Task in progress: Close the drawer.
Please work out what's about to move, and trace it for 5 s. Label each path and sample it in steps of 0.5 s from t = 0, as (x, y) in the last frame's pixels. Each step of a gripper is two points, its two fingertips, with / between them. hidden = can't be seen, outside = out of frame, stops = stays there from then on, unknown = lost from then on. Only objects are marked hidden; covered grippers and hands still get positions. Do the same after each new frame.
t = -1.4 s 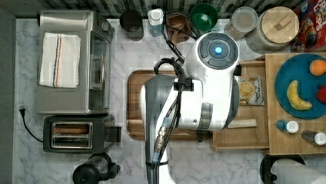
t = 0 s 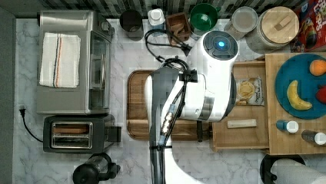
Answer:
wooden drawer with black handle: (238, 105) (238, 105) (238, 105) (238, 105) (238, 105) (238, 105) (241, 105) (250, 105) (262, 104) (274, 104) (286, 104)
small bag of chips: (241, 92) (241, 92) (241, 92) (241, 92) (241, 92) (242, 92) (244, 92) (251, 92) hidden hidden hidden
pale rectangular bar: (242, 124) (242, 124) (242, 124) (242, 124) (242, 124) (242, 124) (244, 124) (251, 123) hidden hidden hidden
gripper: (194, 95)/(172, 85) (184, 91)/(161, 86) (170, 89)/(160, 89) (167, 89)/(163, 89) (174, 99)/(170, 100) (178, 108)/(175, 109) (191, 106)/(187, 107) (209, 107)/(205, 108) (220, 102)/(216, 103) (239, 98)/(236, 98) (249, 98)/(245, 98)

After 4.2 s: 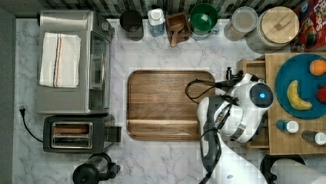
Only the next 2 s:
wooden drawer with black handle: (267, 104) (279, 104) (286, 104) stops
gripper: (227, 101)/(223, 101) (247, 98)/(243, 98) stops

